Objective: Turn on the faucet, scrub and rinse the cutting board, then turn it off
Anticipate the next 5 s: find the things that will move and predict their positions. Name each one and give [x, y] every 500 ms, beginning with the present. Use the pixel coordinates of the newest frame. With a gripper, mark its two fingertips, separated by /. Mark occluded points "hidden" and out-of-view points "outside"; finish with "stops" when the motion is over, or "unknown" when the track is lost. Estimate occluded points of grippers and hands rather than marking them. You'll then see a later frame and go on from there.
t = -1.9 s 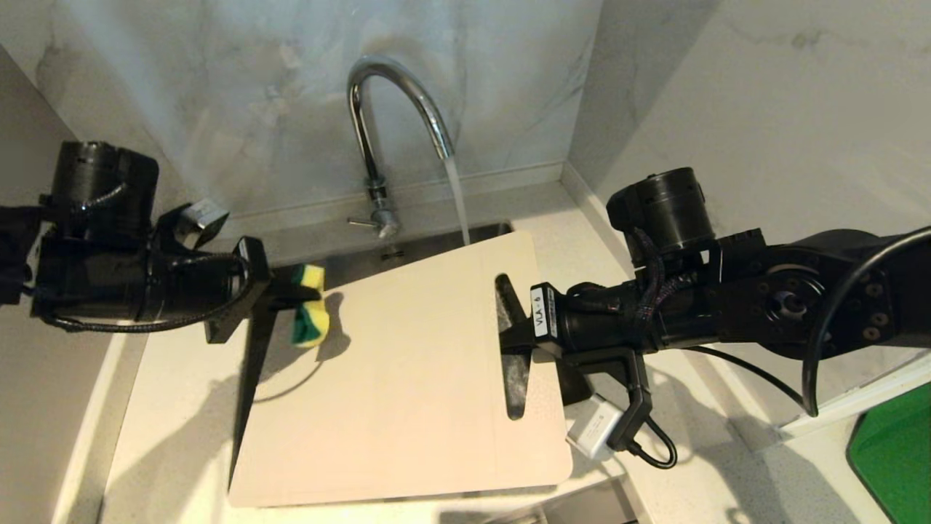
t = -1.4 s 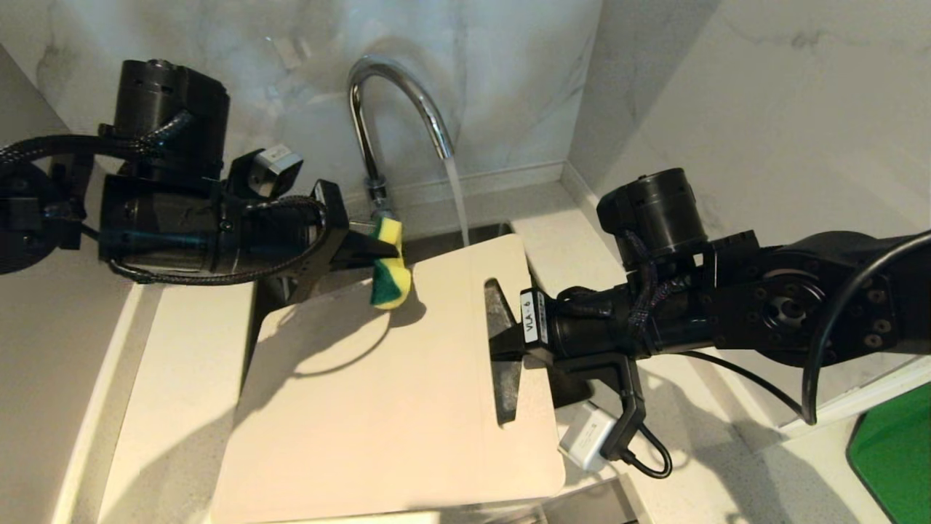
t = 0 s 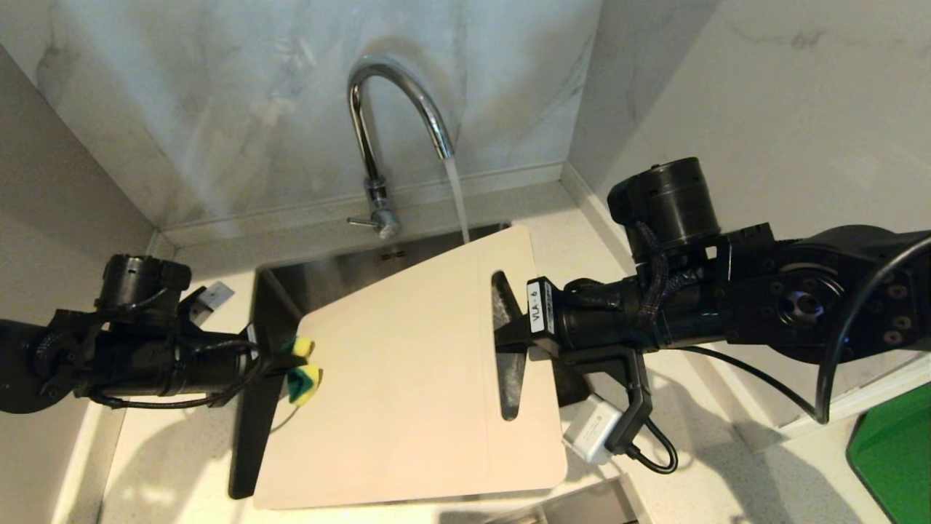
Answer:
beige cutting board: [420, 378] [411, 374] [405, 373] [405, 372] [412, 368] [424, 367] [430, 364] [420, 354] [407, 363] [399, 366] [392, 372]
yellow and green sponge: [303, 371] [259, 354] [265, 318] [310, 346] [369, 421] [368, 416] [322, 435] [244, 448] [209, 389] [258, 316] [343, 280]
robot's left gripper: [298, 369]/[299, 368] [252, 363]/[253, 362] [254, 292]/[255, 290] [324, 336]/[325, 334] [384, 416]/[386, 416] [369, 407]/[371, 407] [326, 429]/[327, 429] [246, 442]/[248, 441] [213, 396]/[213, 396] [211, 259]/[212, 257] [366, 273]/[368, 272]
robot's right gripper: [486, 344]/[481, 342] [487, 339]/[483, 337] [489, 341]/[485, 338] [492, 339]/[487, 336] [496, 336]/[492, 333] [497, 338]/[493, 335] [497, 337]/[493, 334] [493, 327]/[489, 324] [494, 335]/[490, 332] [491, 335]/[487, 332] [481, 338]/[476, 335]

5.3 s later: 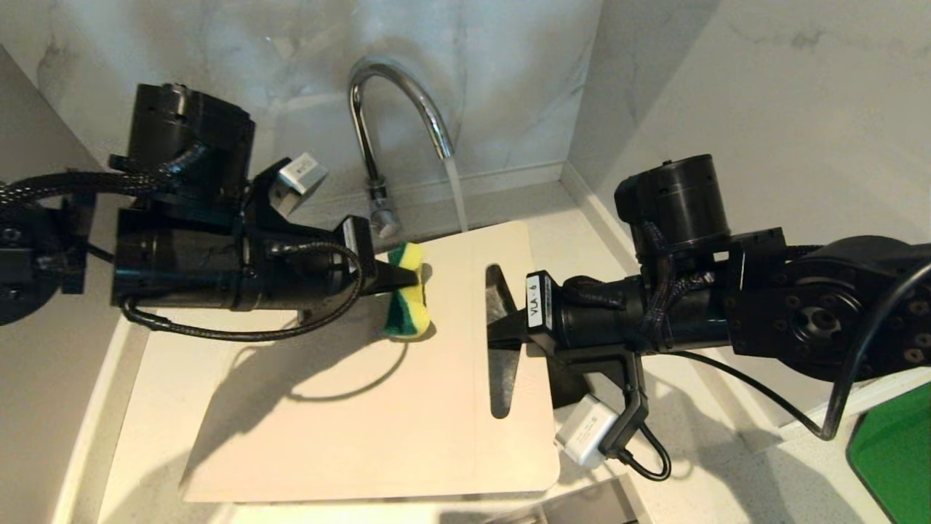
beige cutting board: [388, 377] [406, 378] [415, 377] [416, 376] [403, 376] [401, 382] [411, 382] [420, 371] [424, 372] stops
yellow and green sponge: [407, 291] [403, 309] [350, 347] [288, 380] [251, 346] [228, 279] [221, 239] [236, 244] [241, 250] [237, 248] [246, 256]
robot's left gripper: [409, 284]/[411, 283] [402, 308]/[404, 307] [351, 348]/[352, 347] [285, 380]/[285, 380] [253, 356]/[254, 355] [217, 254]/[218, 253] [219, 230]/[219, 229] [239, 241]/[240, 240] [246, 247]/[246, 246] [242, 245]/[243, 244] [251, 253]/[251, 252]
robot's right gripper: [480, 340]/[476, 337] [482, 340]/[478, 337] [482, 338]/[478, 336] [483, 336]/[479, 334] [485, 340]/[481, 337] [488, 346]/[484, 343] [500, 355]/[496, 352] [508, 346]/[503, 343] stops

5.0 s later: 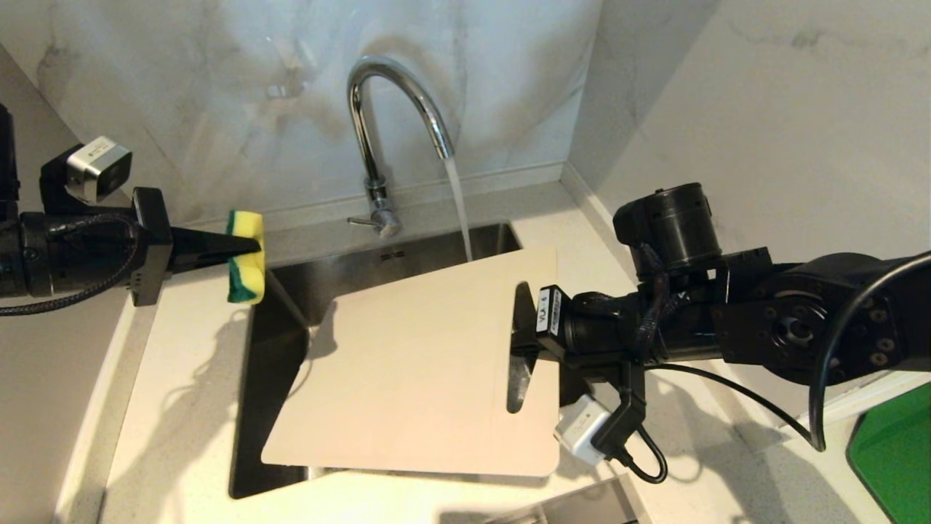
beige cutting board: [428, 371] [430, 338] [446, 314] [467, 303] [473, 297] [453, 296] [431, 298] [431, 304] [422, 329] [385, 350] [340, 376]
yellow and green sponge: [246, 256] [244, 256] [240, 251] [237, 249] [237, 249] [238, 249] [237, 248] [241, 251] [261, 268] [280, 286] [303, 307]
robot's left gripper: [251, 253]/[251, 252] [250, 252]/[251, 251] [246, 248]/[247, 247] [244, 245]/[244, 244] [244, 245]/[244, 244] [244, 246]/[245, 245] [243, 245]/[244, 244] [245, 245]/[245, 244] [271, 267]/[272, 266] [289, 283]/[290, 282] [309, 302]/[310, 301]
robot's right gripper: [508, 348]/[503, 344] [500, 321]/[496, 317] [508, 299]/[504, 297] [529, 283]/[525, 280] [528, 278]/[524, 276] [514, 277]/[510, 275] [490, 278]/[486, 276] [490, 281]/[486, 279] [497, 310]/[493, 308] [460, 315]/[454, 312] [414, 332]/[408, 330]

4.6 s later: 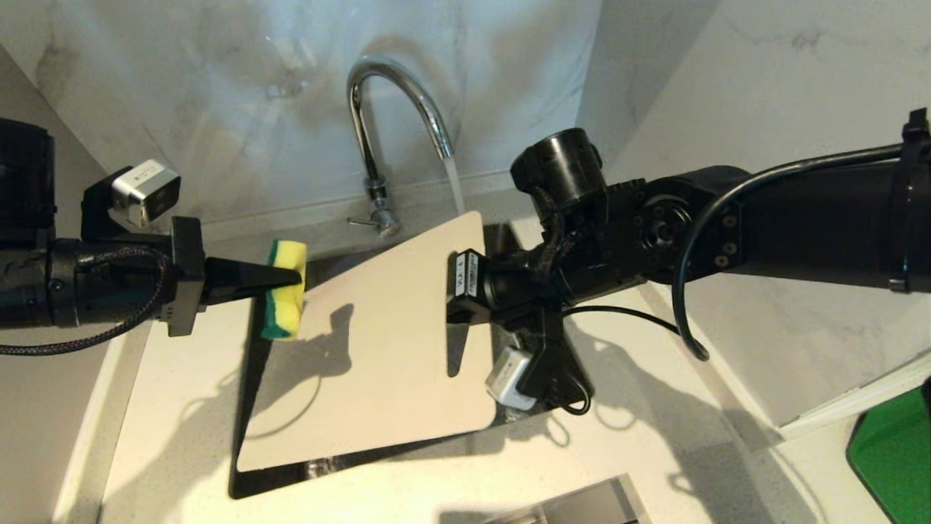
beige cutting board: [378, 354] [342, 376] [349, 380] [359, 370] [370, 361] [371, 352] [369, 343] [356, 341] [347, 339] [360, 346] [370, 346]
yellow and green sponge: [284, 290] [308, 311] [337, 329] [321, 345] [305, 361] [272, 380] [253, 373] [277, 291] [330, 236] [358, 261] [308, 294]
robot's left gripper: [291, 285]/[292, 284] [318, 307]/[319, 306] [340, 327]/[340, 326] [342, 337]/[343, 336] [317, 356]/[318, 355] [267, 379]/[268, 378] [234, 390]/[235, 390] [254, 318]/[255, 317] [343, 230]/[344, 229] [361, 257]/[363, 255] [303, 300]/[304, 299]
robot's right gripper: [446, 319]/[440, 316] [410, 334]/[404, 332] [410, 338]/[404, 336] [411, 330]/[405, 328] [412, 315]/[407, 313] [418, 300]/[413, 297] [433, 297]/[428, 294] stops

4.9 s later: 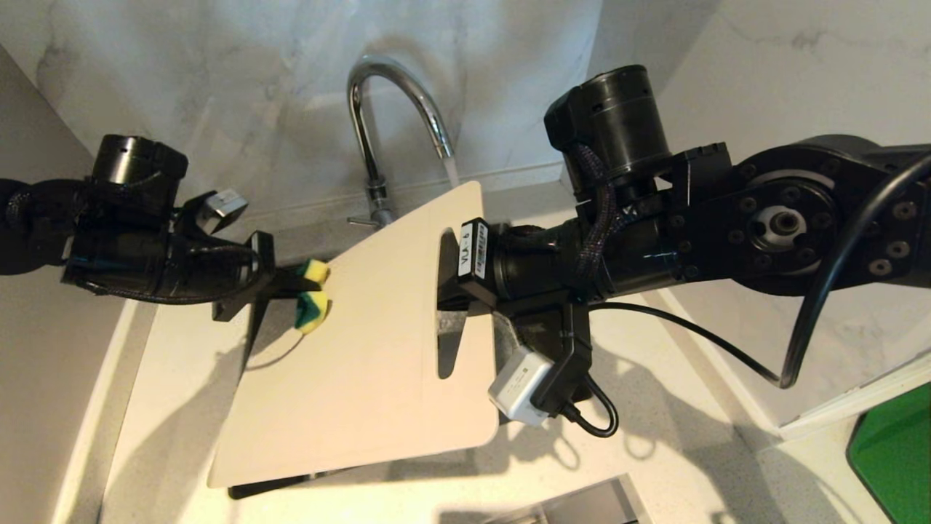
beige cutting board: [371, 346] [362, 342] [352, 338] [346, 333] [358, 326] [374, 323] [376, 321] [365, 320] [355, 319] [362, 301] [388, 280]
yellow and green sponge: [310, 295] [298, 286] [286, 277] [285, 285] [315, 351] [303, 383] [263, 371] [216, 335] [168, 299] [132, 261] [114, 241]
robot's left gripper: [311, 296]/[312, 295] [258, 321]/[259, 321] [241, 315]/[242, 314] [295, 267]/[296, 265] [328, 355]/[329, 354] [315, 383]/[316, 382] [253, 390]/[254, 390] [200, 394]/[201, 394] [175, 311]/[176, 310] [134, 246]/[135, 244] [119, 235]/[120, 234]
robot's right gripper: [432, 301]/[427, 298] [431, 298]/[426, 295] [431, 298]/[426, 295] [433, 294]/[427, 290] [439, 288]/[434, 285] [440, 286]/[435, 282] [440, 284]/[434, 280] [441, 282]/[435, 279] [446, 282]/[441, 278] [468, 278]/[463, 273] [506, 237]/[502, 230]

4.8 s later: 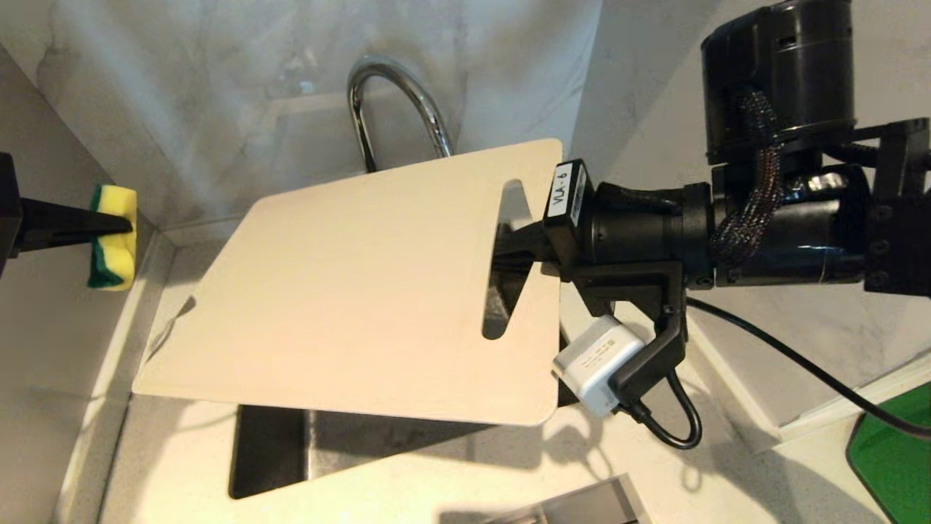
beige cutting board: [370, 287] [416, 269] [463, 252] [533, 245] [614, 277] [679, 344] [701, 407] [686, 415] [665, 418] [644, 423] [623, 426]
yellow and green sponge: [112, 237] [118, 248] [124, 258] [131, 269] [137, 274] [141, 275] [154, 281] [165, 287] [176, 290] [186, 292] [196, 294]
robot's left gripper: [121, 235]/[122, 233] [122, 243]/[123, 242] [130, 253]/[131, 252] [143, 270]/[144, 268] [145, 271]/[146, 270] [149, 271]/[150, 270] [163, 279]/[164, 278] [175, 284]/[176, 283] [182, 286]/[183, 285] [194, 294]/[195, 293] [203, 293]/[204, 292]
robot's right gripper: [486, 260]/[482, 254] [545, 223]/[541, 215] [597, 205]/[595, 196] [646, 246]/[646, 237] [708, 295]/[709, 287] [762, 358]/[763, 350] [765, 438]/[766, 430] [745, 454]/[744, 445] [717, 488]/[716, 477] outside outside

